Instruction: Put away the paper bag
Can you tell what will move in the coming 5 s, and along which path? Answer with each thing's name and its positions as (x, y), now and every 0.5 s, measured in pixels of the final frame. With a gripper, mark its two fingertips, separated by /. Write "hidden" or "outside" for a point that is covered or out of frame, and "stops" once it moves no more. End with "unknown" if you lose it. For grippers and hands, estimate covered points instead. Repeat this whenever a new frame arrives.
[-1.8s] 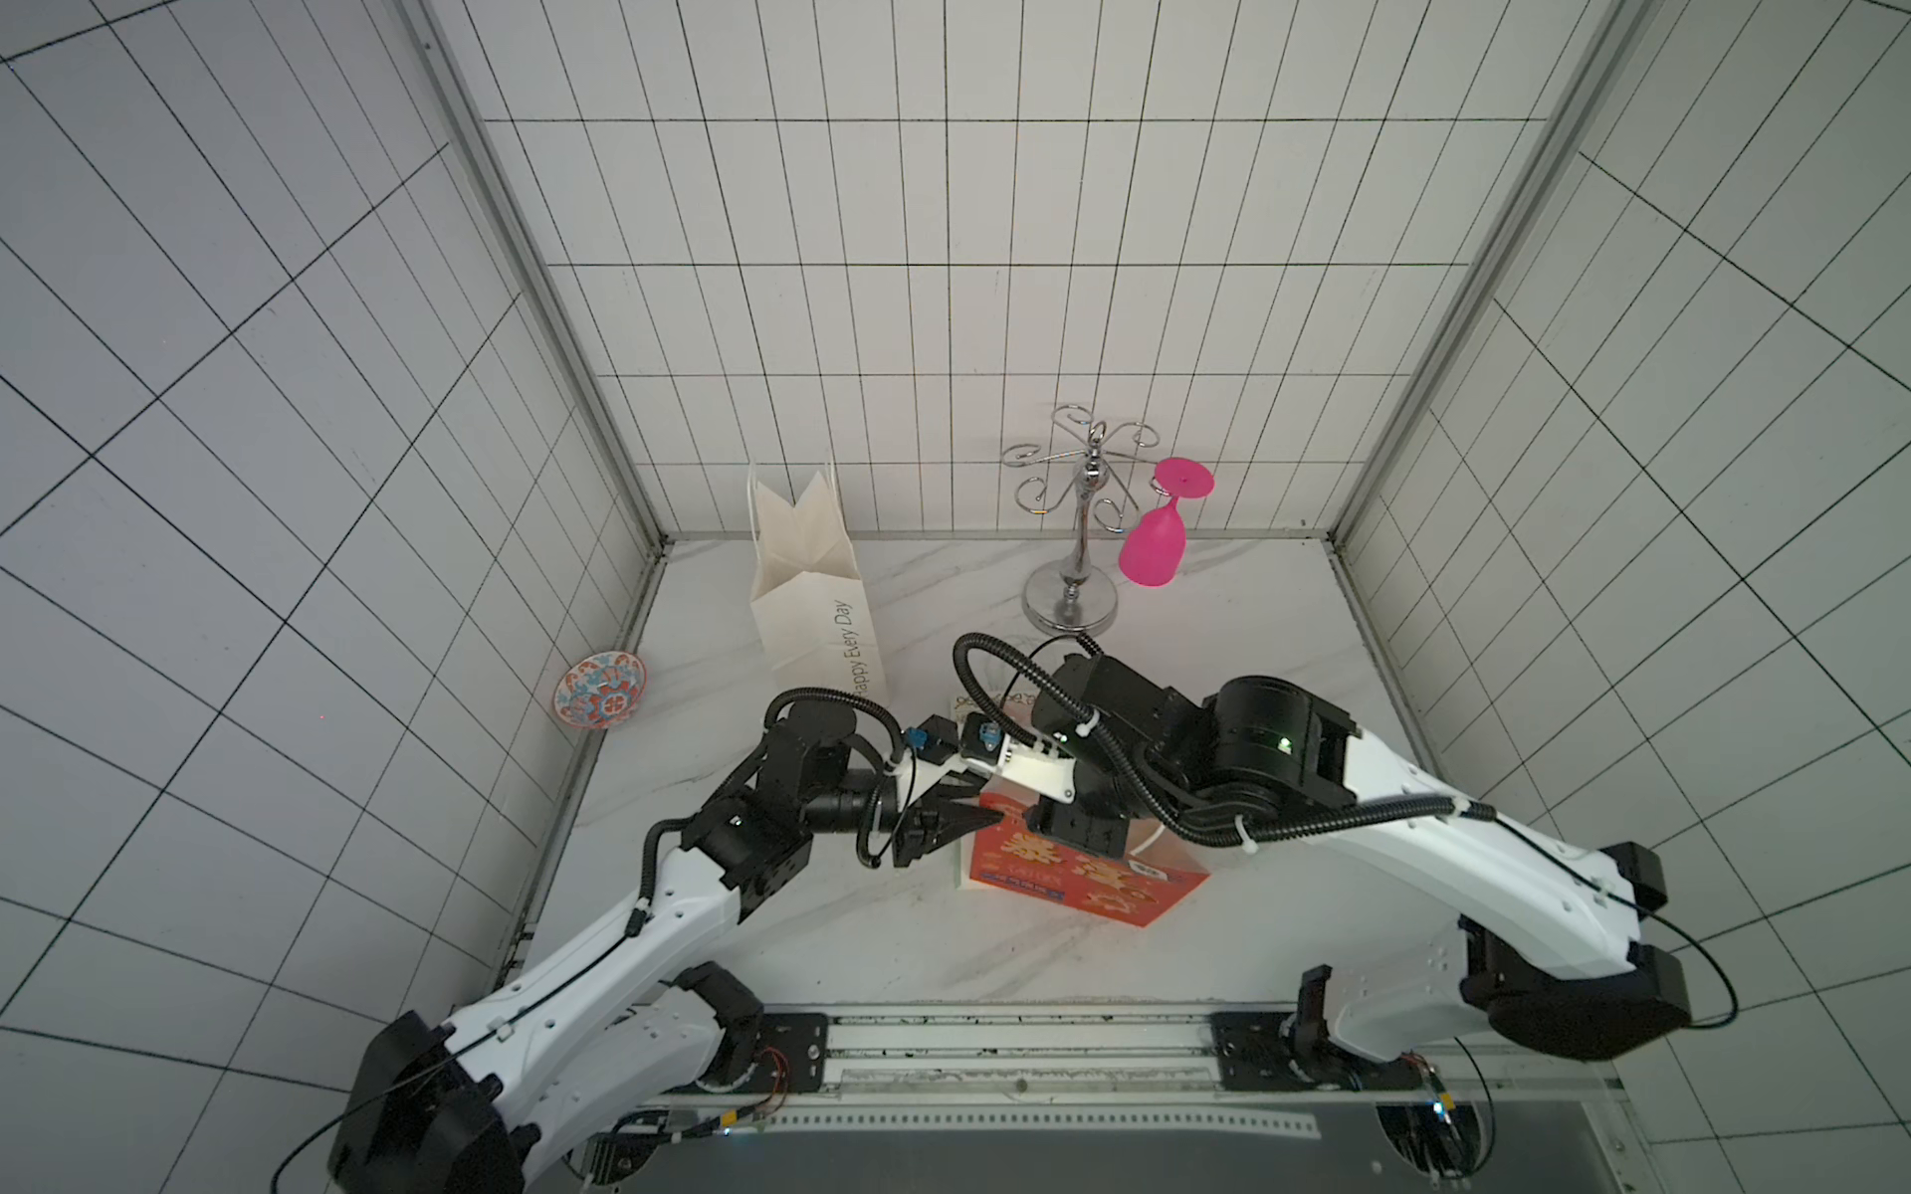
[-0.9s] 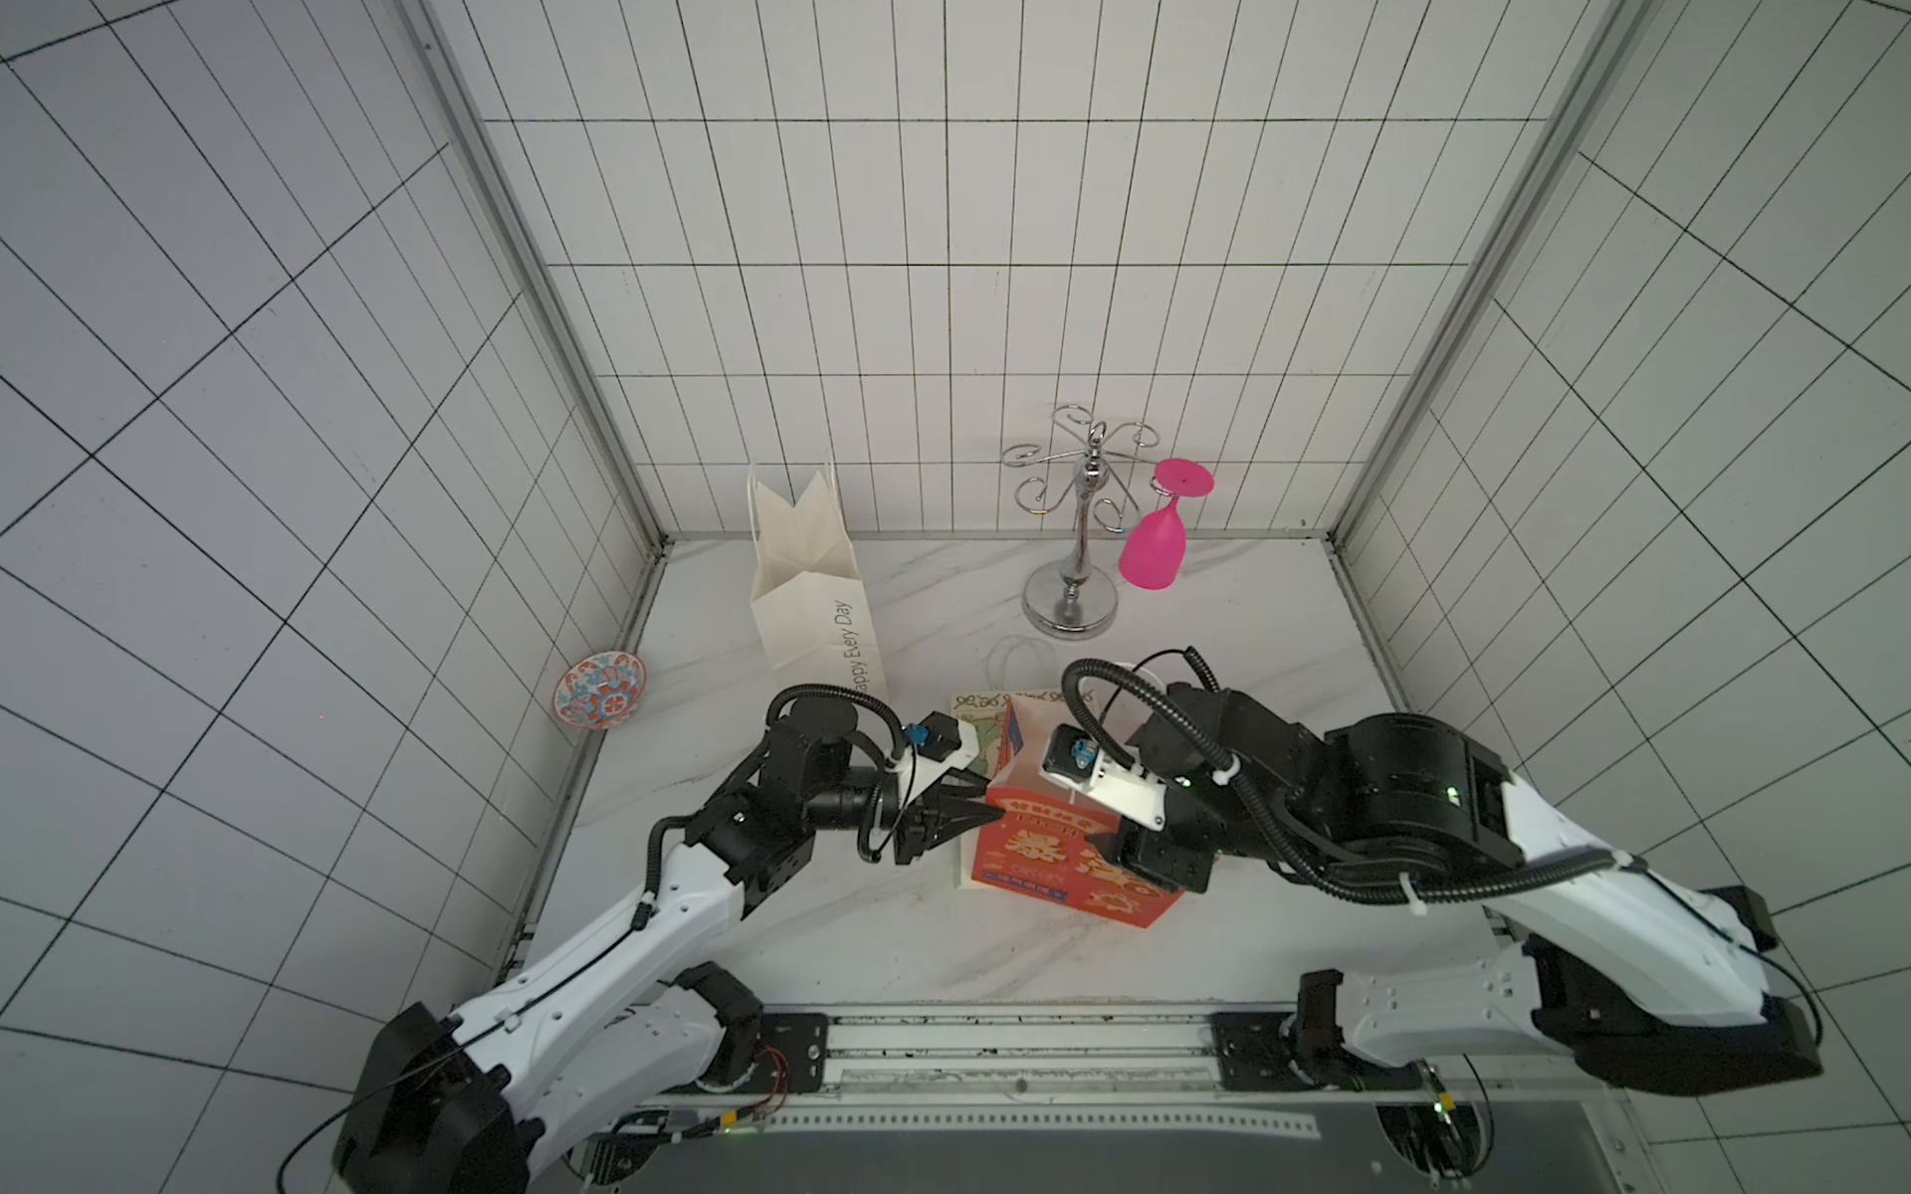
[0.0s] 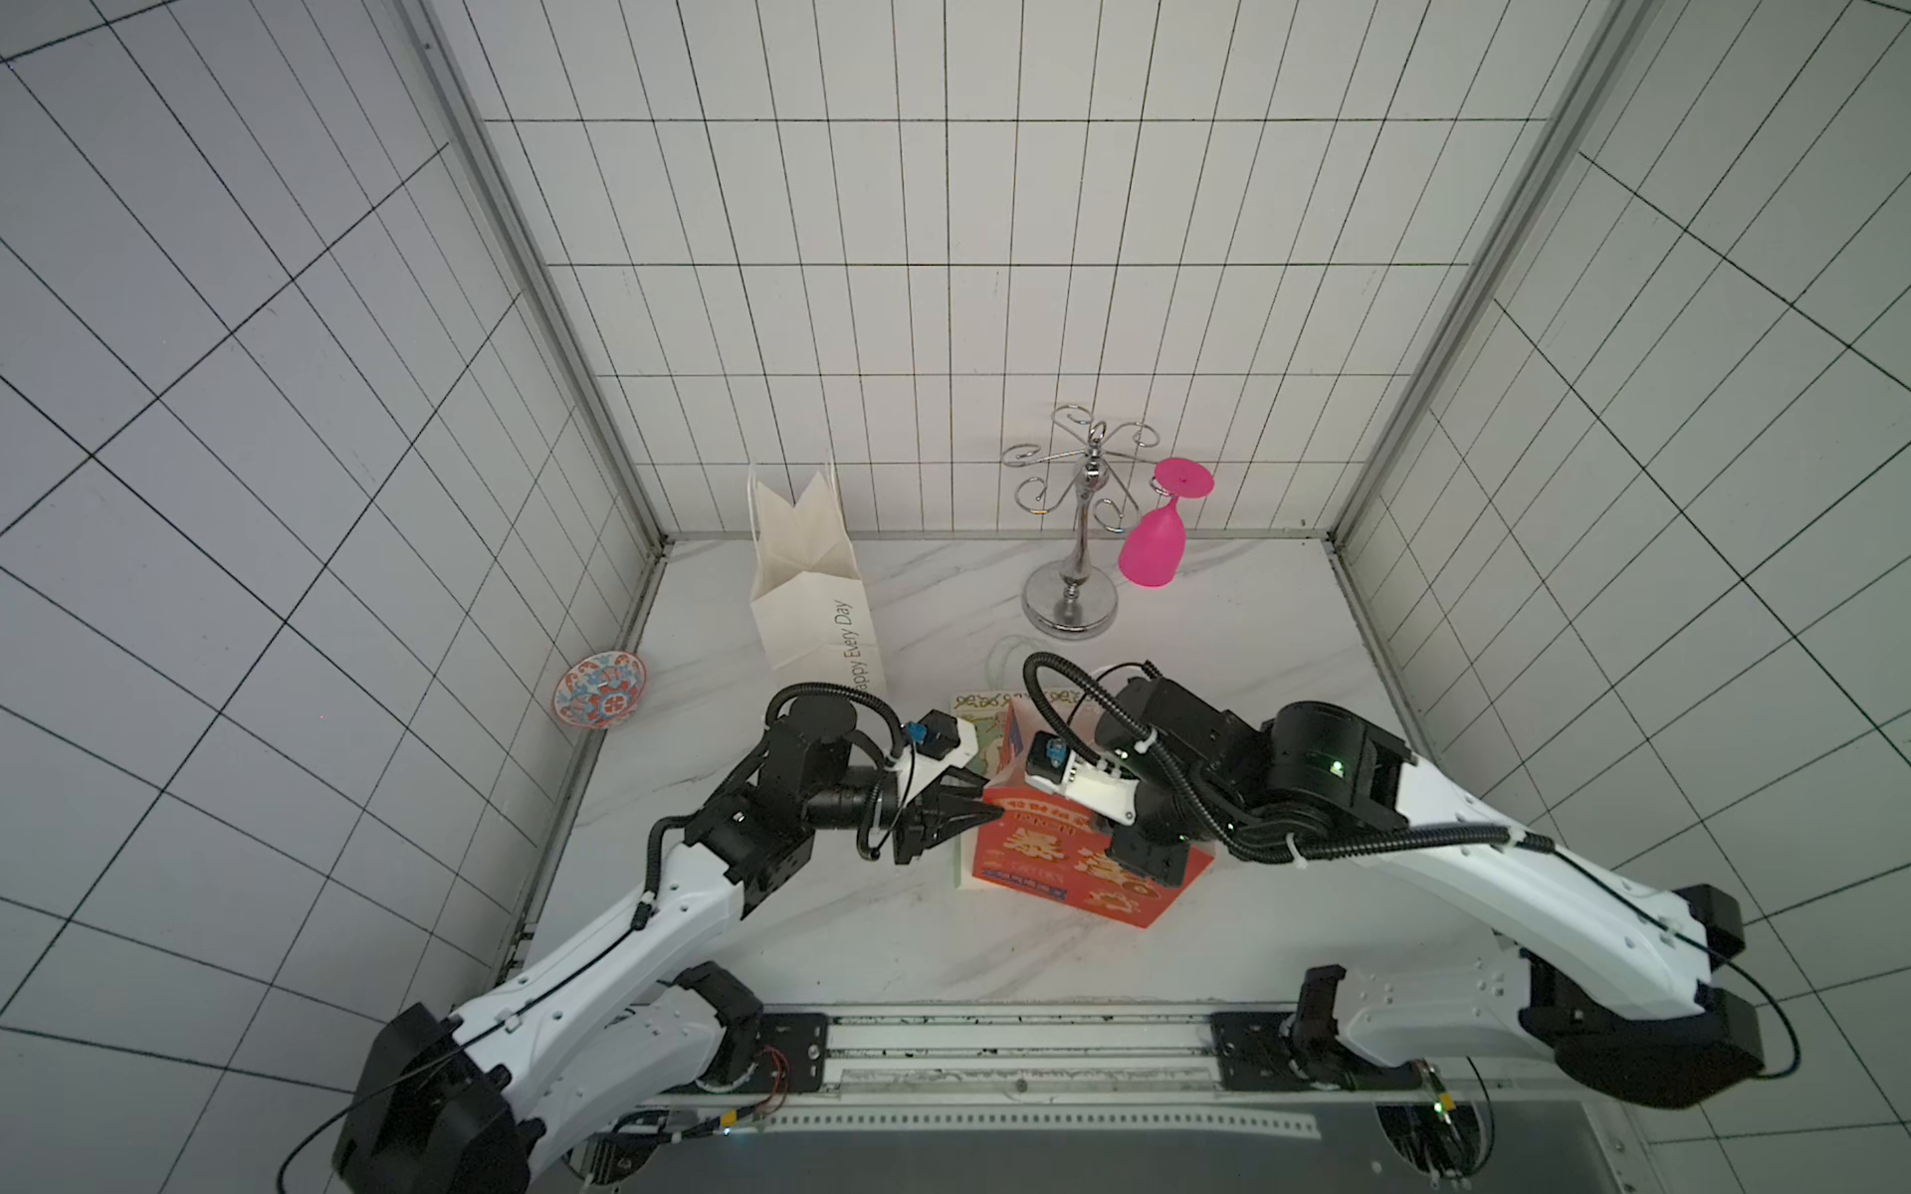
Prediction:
left gripper: (1006, 812)/(994, 782) (993, 835)/(981, 782) (979, 858)/(967, 782) (981, 874)/(972, 793) (987, 887)/(981, 807) (999, 912)/(994, 831) (1015, 936)/(997, 860) (1024, 938)/(992, 865) (1024, 897)/(982, 818) (1024, 856)/(972, 771) (1020, 866)/(982, 773)
right gripper: (1102, 833)/(1108, 809) (1111, 830)/(1115, 808) (1121, 827)/(1121, 806) (1129, 827)/(1128, 806) (1137, 827)/(1135, 806) (1147, 833)/(1144, 810) (1163, 848)/(1159, 819) stops

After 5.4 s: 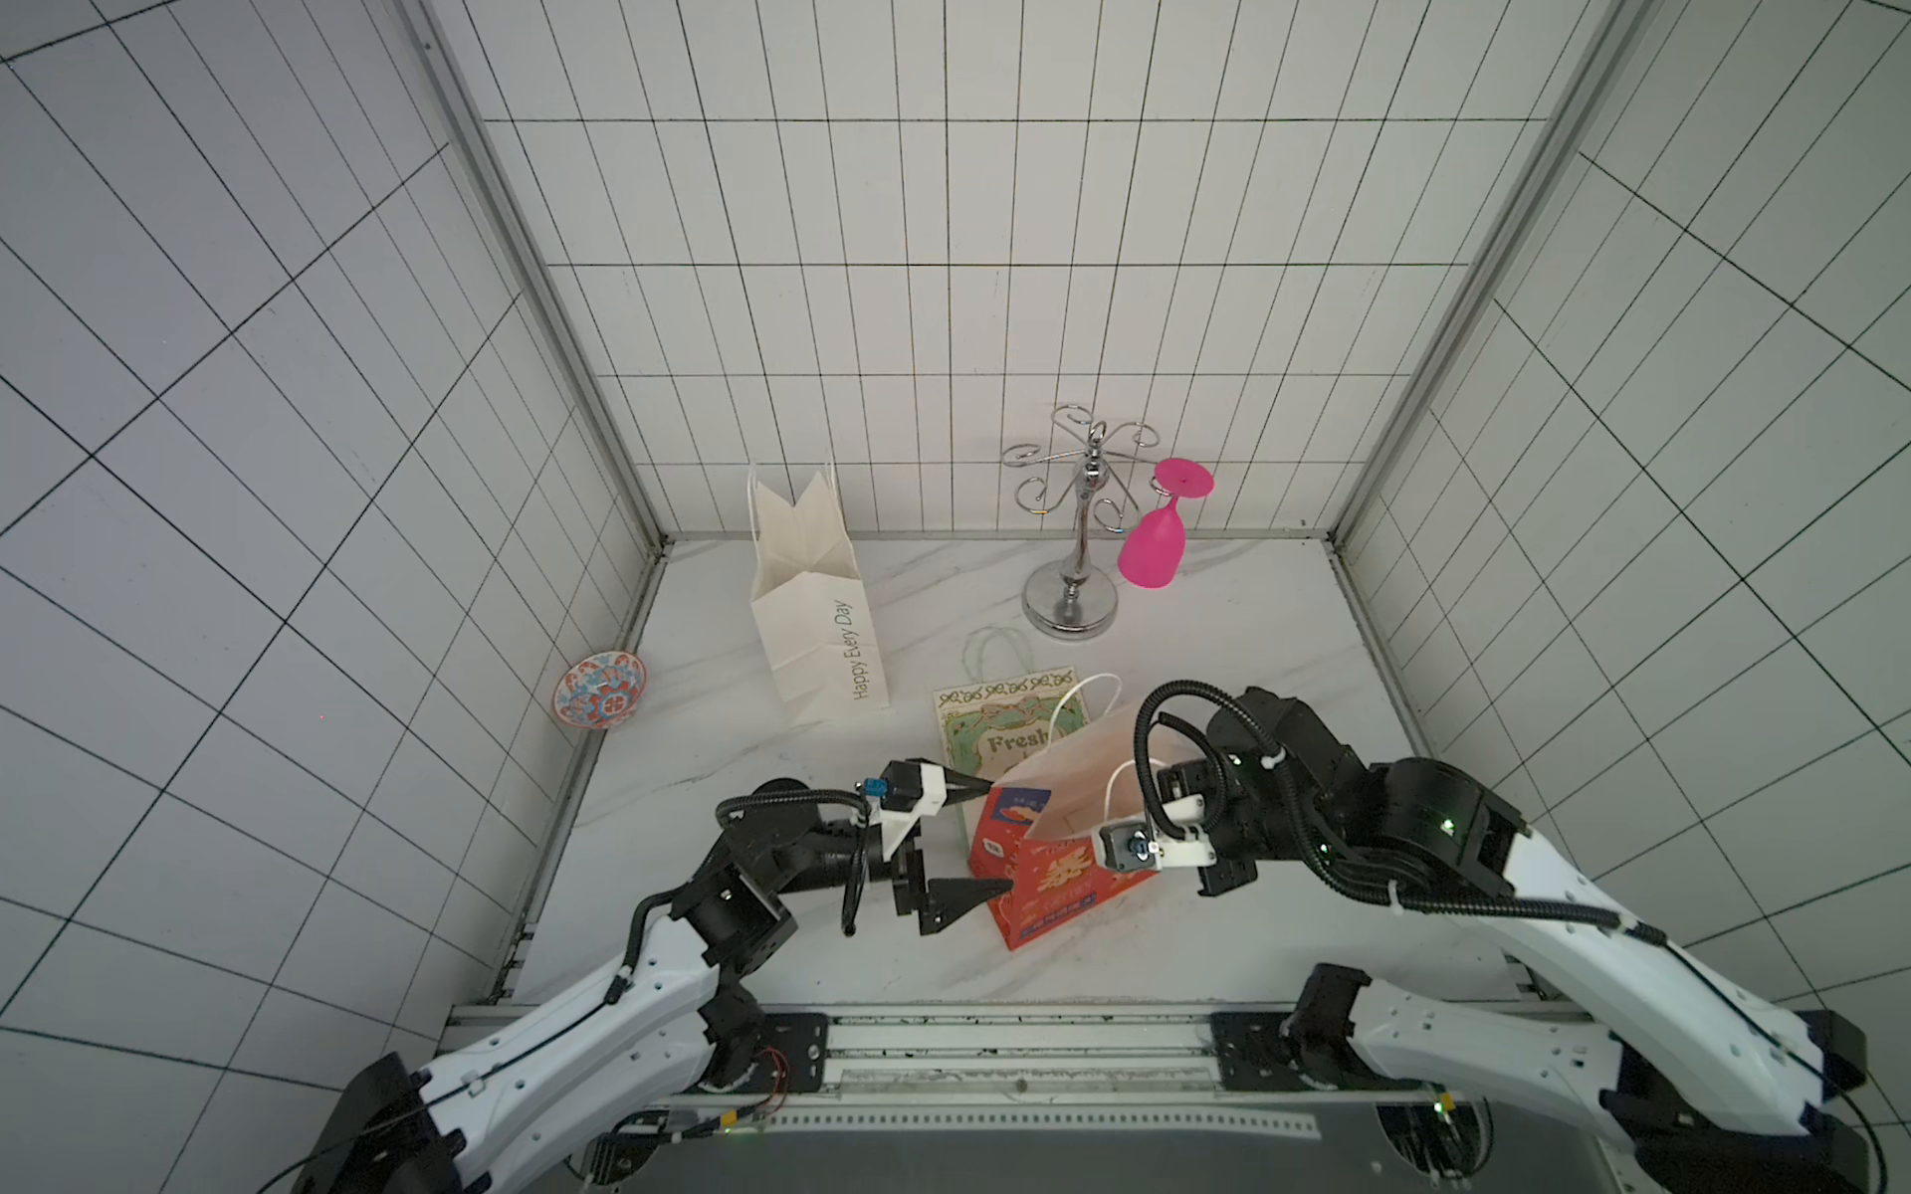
red paper bag with gold lettering: (1081, 833) (1075, 845) (1075, 845) (1066, 836) (1040, 803) (1018, 774) (1024, 791) (1026, 813) (1031, 810) (1033, 825) (1033, 803)
left gripper: (1015, 884)/(994, 785) (1036, 899)/(1023, 807) (1048, 842)/(1033, 797) (1042, 796)/(1034, 781) (1000, 746)/(995, 740) (951, 719)/(948, 713) (955, 731)/(952, 725) stops
right gripper: (1165, 857)/(1158, 824) (1145, 846)/(1139, 813) (1138, 836)/(1132, 803) (1135, 842)/(1133, 778) (1140, 833)/(1162, 740) (1141, 809)/(1183, 730) (1111, 818)/(1132, 728) (1099, 813)/(1115, 716) (1122, 832)/(1158, 741) (1095, 872)/(1130, 787) (1120, 842)/(1153, 767)

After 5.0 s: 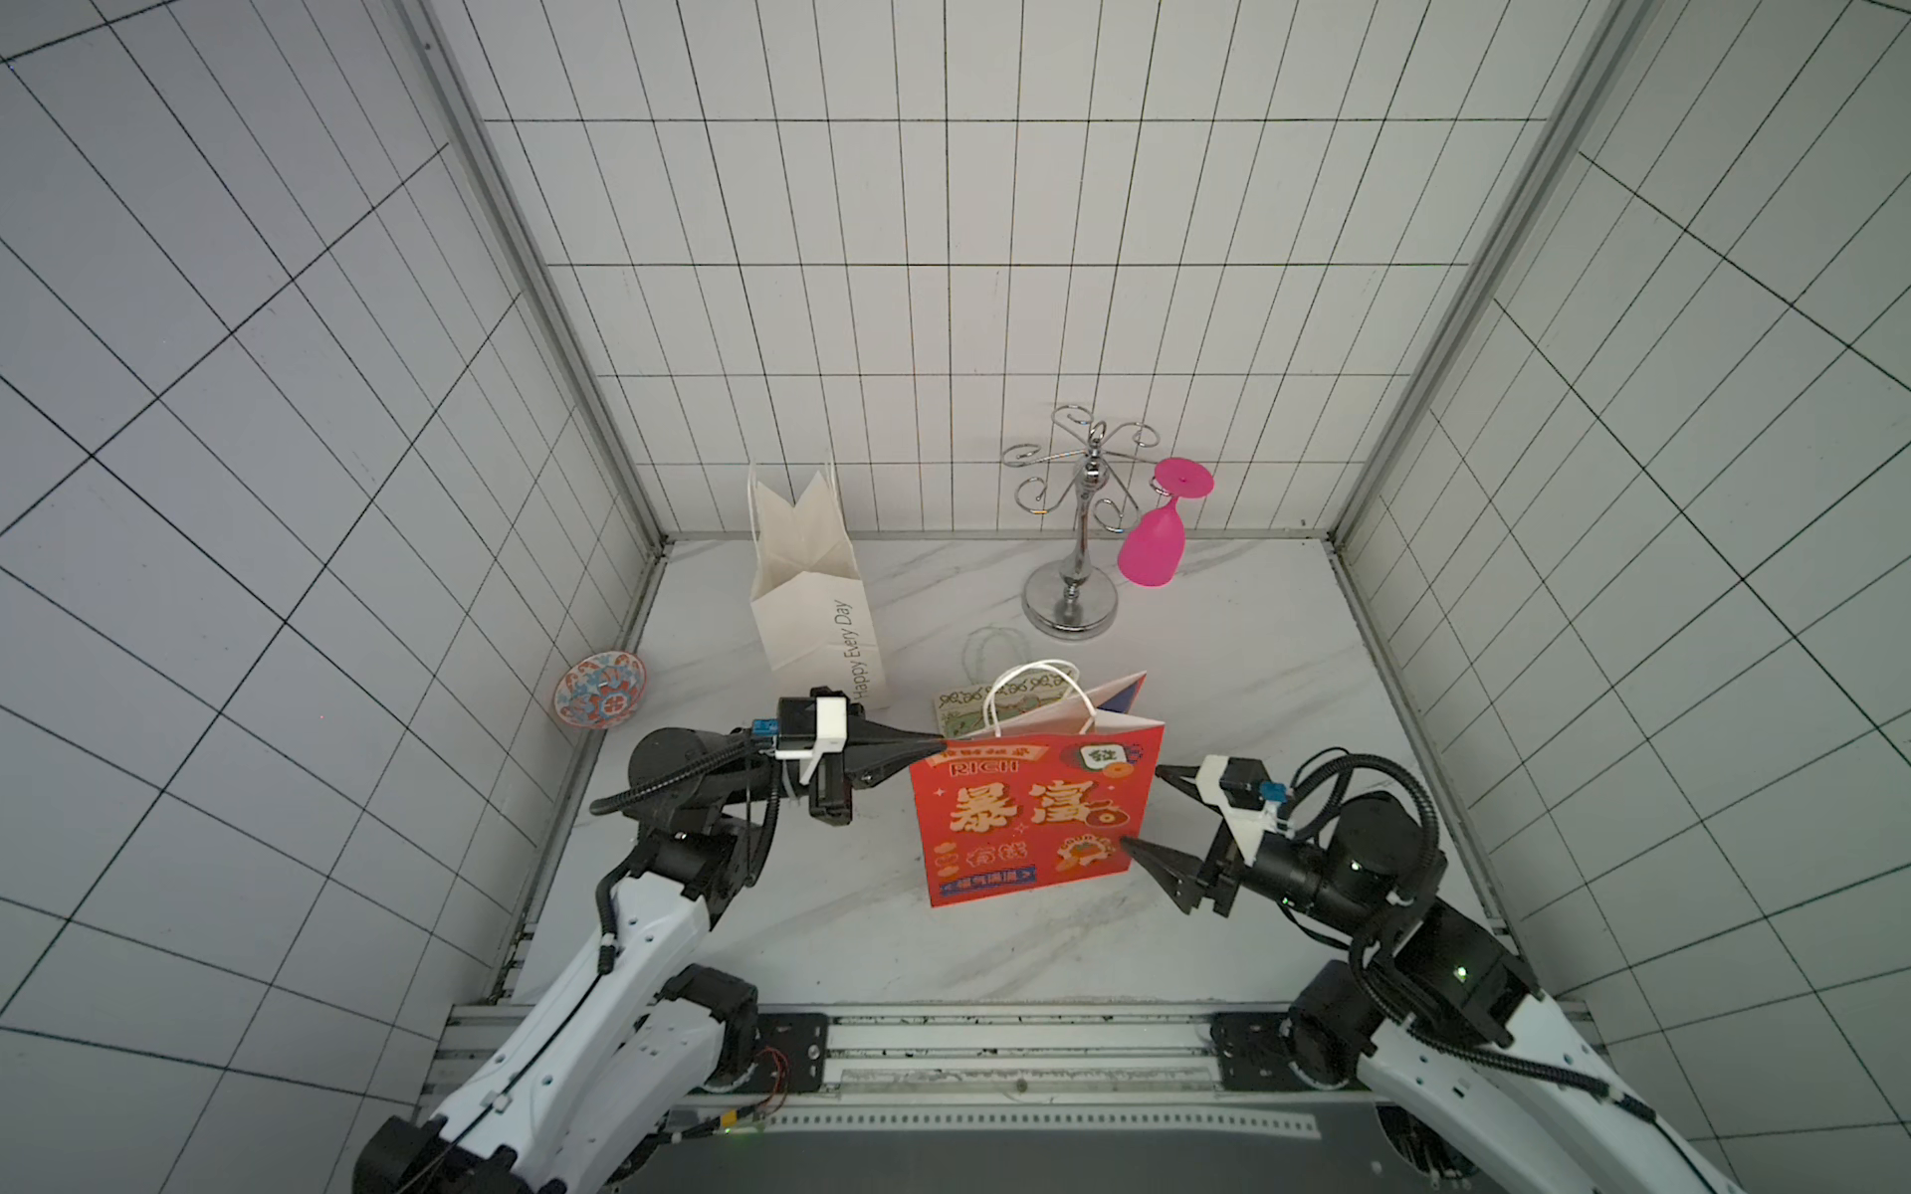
red paper bag with gold lettering: (1033, 803) (1036, 801) (1032, 825) (1026, 849) (1021, 872) (1021, 848) (1030, 828) (1032, 843) (1038, 843) (1046, 830) (1051, 820)
left gripper: (947, 740)/(944, 734) (944, 726)/(941, 720) (950, 756)/(947, 750) (955, 776)/(952, 770) (959, 788)/(955, 782) (957, 801)/(954, 749) (963, 807)/(961, 726) (970, 782)/(967, 773) (972, 778)/(969, 770) (972, 787)/(967, 752) (970, 803)/(960, 727)
right gripper: (1120, 842)/(1153, 767) (1098, 866)/(1135, 790) (1109, 831)/(1148, 736) (1106, 820)/(1137, 744) (1096, 824)/(1117, 782) (1104, 795)/(1113, 786) (1114, 788)/(1120, 779) (1119, 803)/(1126, 763) (1118, 800)/(1128, 764) (1114, 770)/(1125, 759) (1114, 752)/(1123, 743)

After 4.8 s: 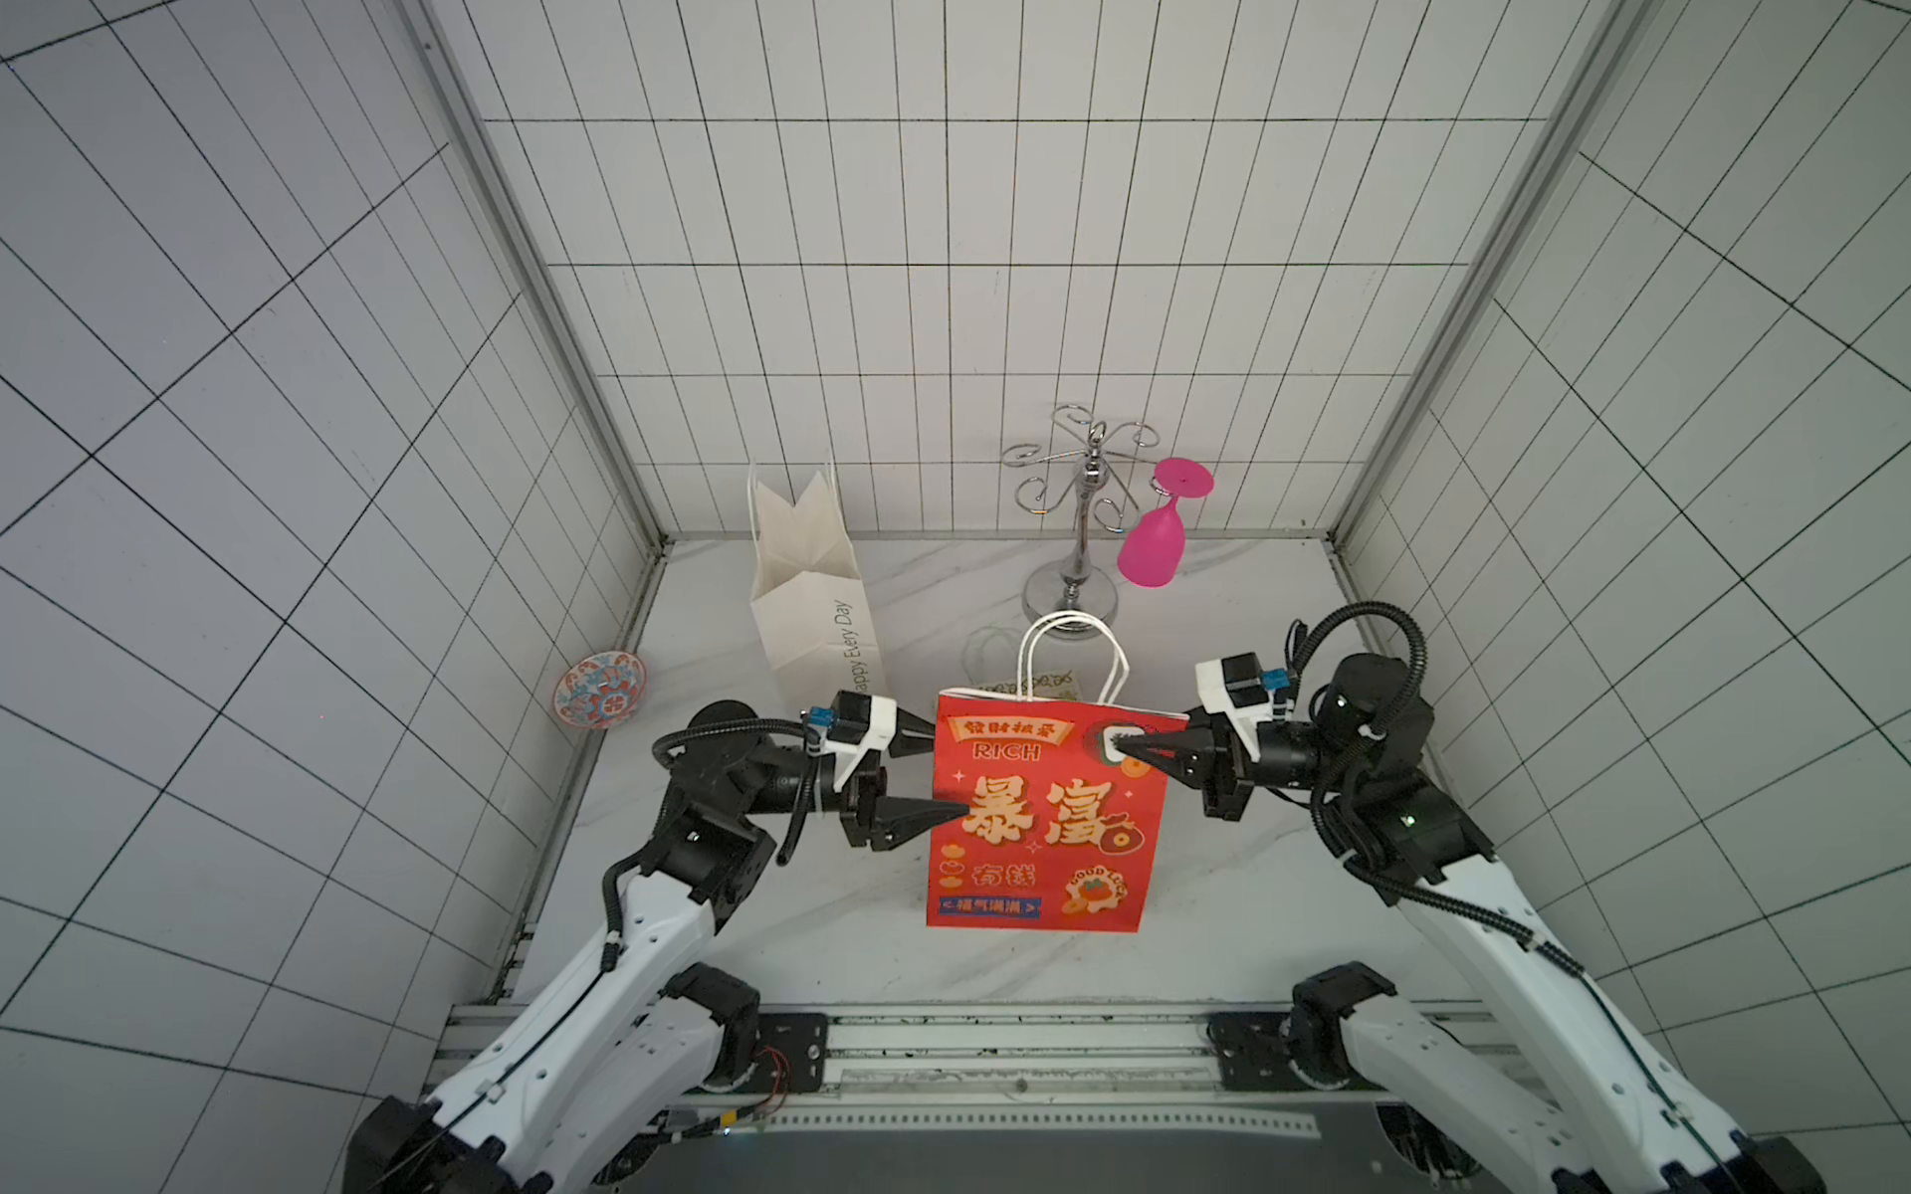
red paper bag with gold lettering: (1051, 812) (1051, 833) (1054, 838) (1058, 820) (1061, 815) (1064, 808) (1066, 803) (1052, 765) (1038, 727) (1024, 708) (1028, 725)
left gripper: (970, 809)/(961, 734) (970, 794)/(959, 716) (992, 828)/(974, 739) (994, 802)/(979, 763) (994, 812)/(980, 764) (994, 811)/(982, 777) (991, 806)/(982, 782) (994, 784)/(966, 746) (996, 762)/(950, 711) (993, 737)/(937, 688) (991, 731)/(930, 691)
right gripper: (1114, 743)/(1123, 734) (1114, 764)/(1123, 755) (1120, 769)/(1129, 760) (1124, 751)/(1133, 742) (1131, 744)/(1140, 736) (1136, 740)/(1145, 734) (1144, 740)/(1153, 734) (1116, 720)/(1125, 714) (1088, 699)/(1097, 693) (1066, 695)/(1077, 689) (1049, 715)/(1070, 697)

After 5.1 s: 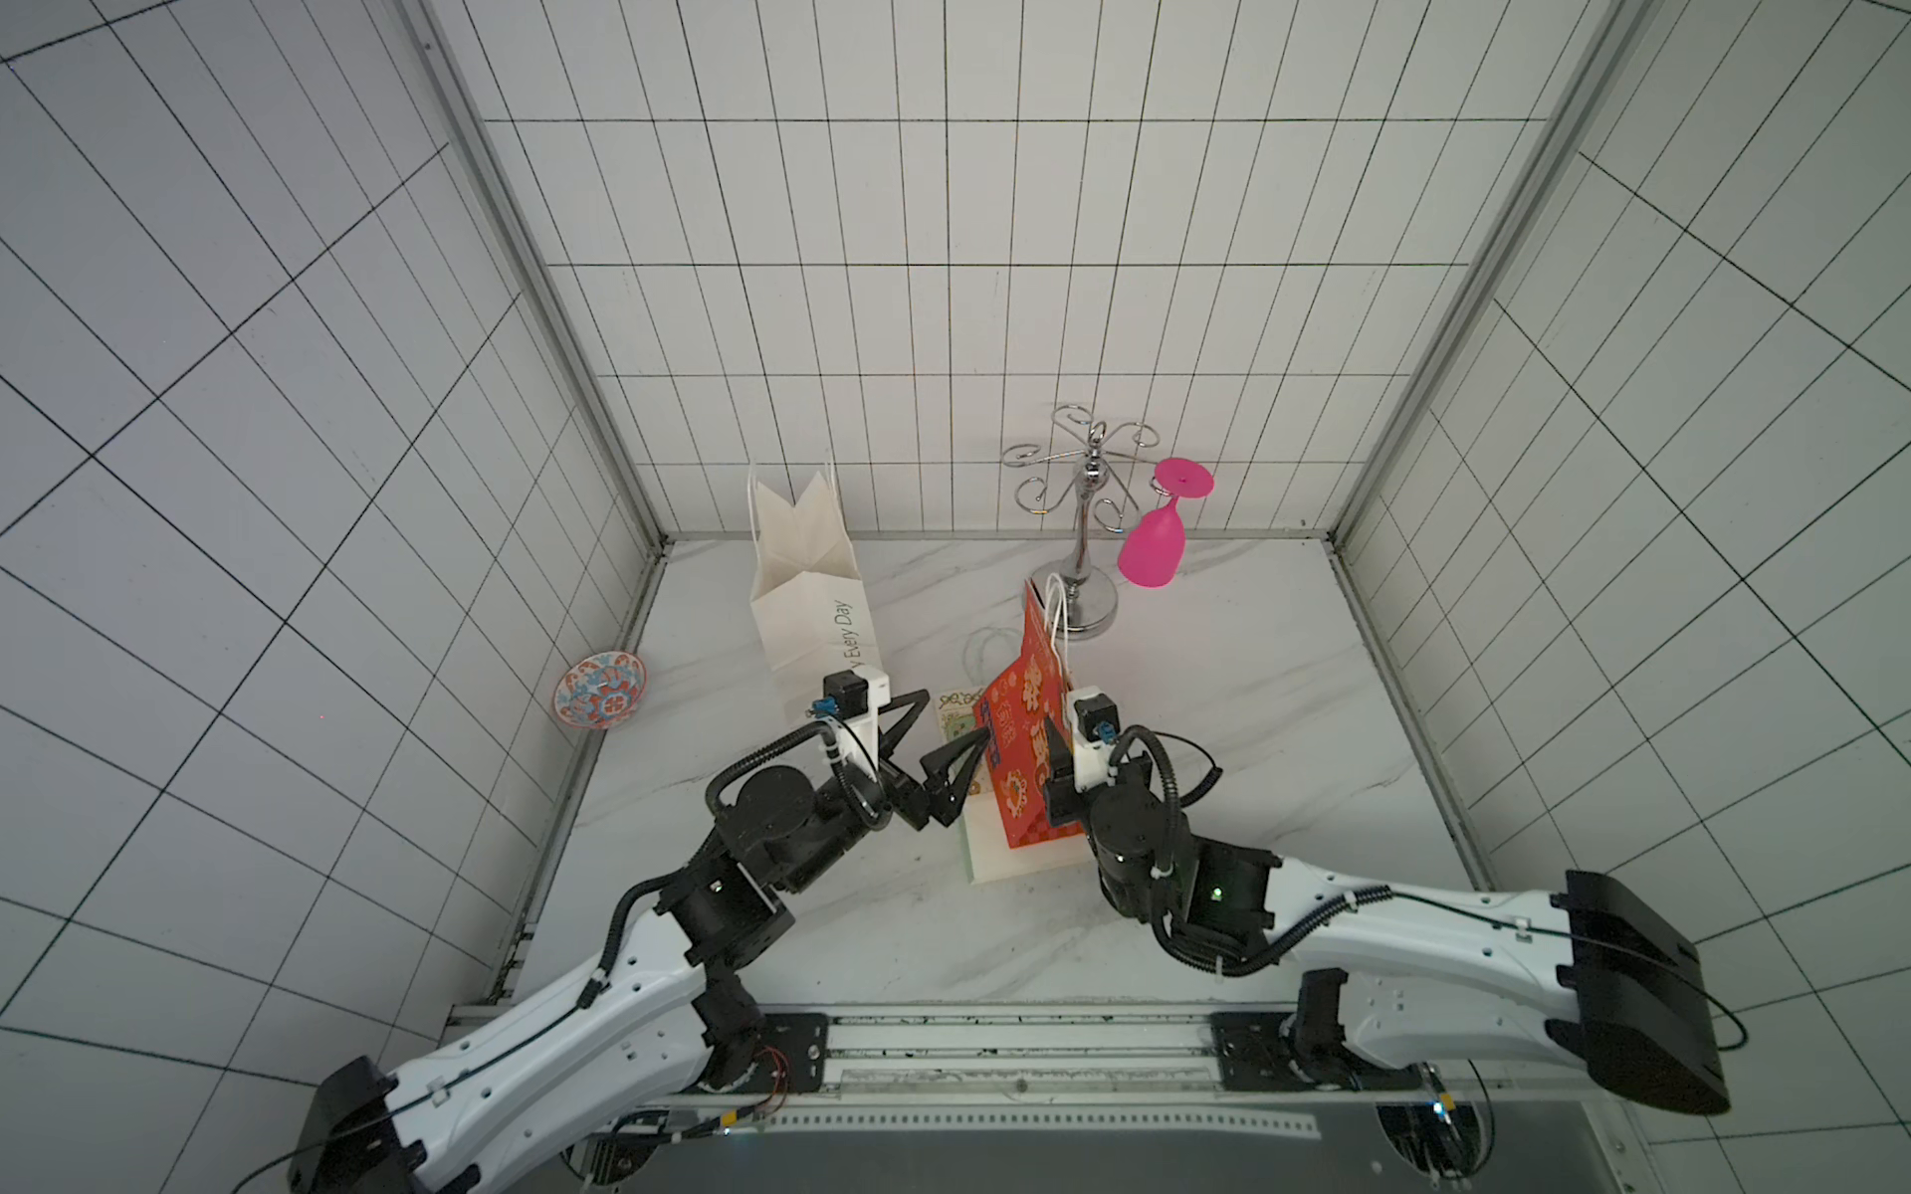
red paper bag with gold lettering: (1030, 728) (1047, 718) (1063, 704) (1056, 705) (1033, 707) (1015, 710) (1006, 669) (1033, 779) (1043, 809) stops
left gripper: (991, 731)/(929, 693) (1029, 768)/(965, 731) (1071, 795)/(1004, 757) (1085, 766)/(1011, 731) (1114, 743)/(1024, 710) (1075, 752)/(994, 752) (991, 645)/(970, 639) (1000, 725)/(988, 713) (1003, 756)/(991, 744) stops
right gripper: (1045, 719)/(1069, 698) (1102, 739)/(1142, 701) (1187, 693)/(1238, 686) (1129, 690)/(1169, 681) (1084, 698)/(1129, 693) (1081, 701)/(1129, 693) (1150, 701)/(1194, 678) (1141, 725)/(1176, 672) (1147, 761)/(1164, 710) (1126, 761)/(1138, 752) (1129, 761)/(1141, 752)

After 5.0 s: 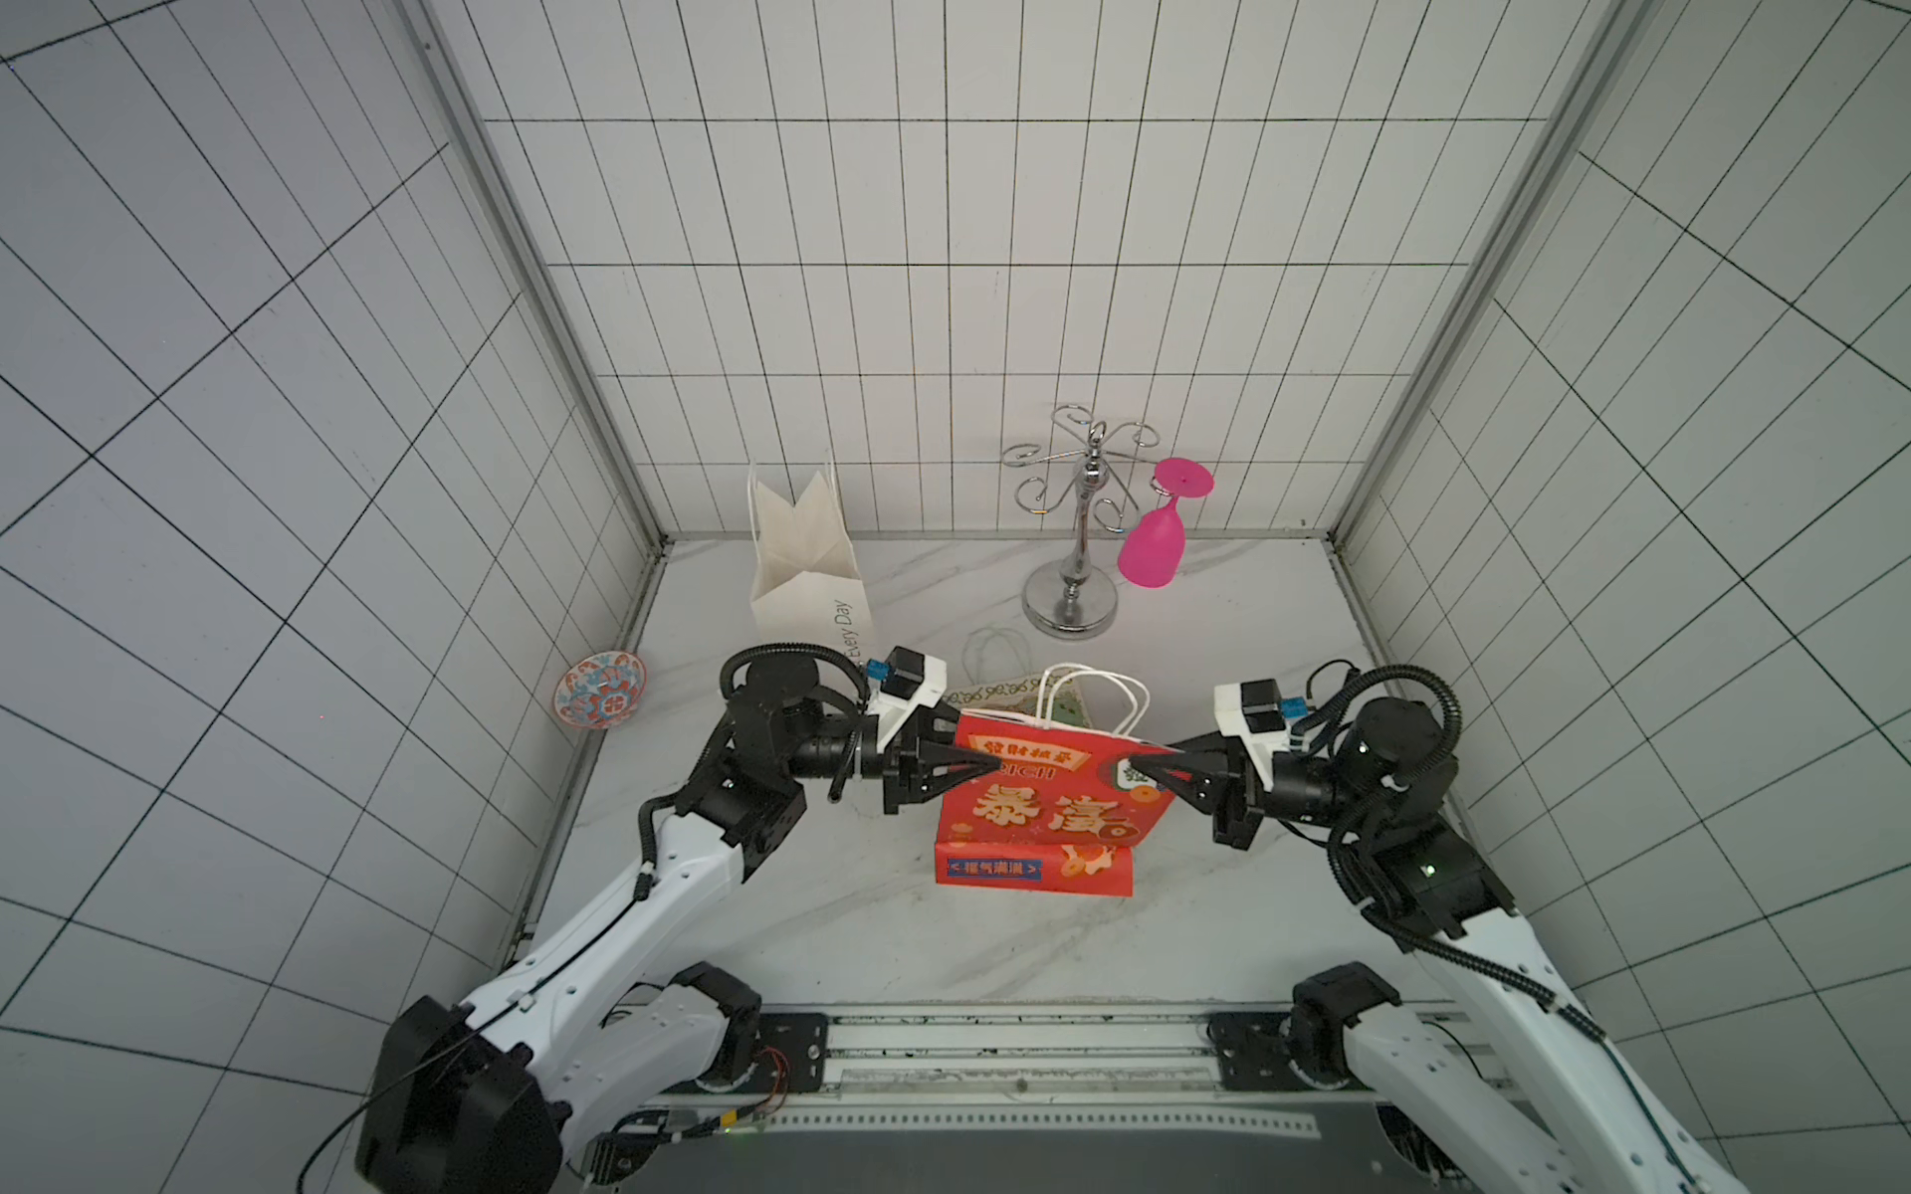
red paper bag with gold lettering: (1048, 803) (1054, 793) (1057, 785) (1069, 768) (1075, 768) (1079, 776) (1083, 801) (1084, 799) (1084, 772) (1087, 785) (1072, 788)
left gripper: (1000, 764)/(988, 731) (994, 782)/(982, 732) (994, 782)/(982, 743) (994, 795)/(982, 738) (994, 788)/(984, 744) (994, 781)/(985, 747) (992, 794)/(980, 709) (997, 803)/(984, 724) (997, 798)/(988, 758) (997, 827)/(991, 749) (1009, 794)/(1003, 719)
right gripper: (1129, 761)/(1141, 752) (1132, 740)/(1144, 734) (1138, 731)/(1150, 725) (1150, 719)/(1162, 713) (1155, 726)/(1167, 720) (1159, 740)/(1171, 734) (1166, 763)/(1178, 754) (1168, 756)/(1180, 748) (1170, 738)/(1182, 732) (1167, 749)/(1179, 743) (1147, 746)/(1158, 740)

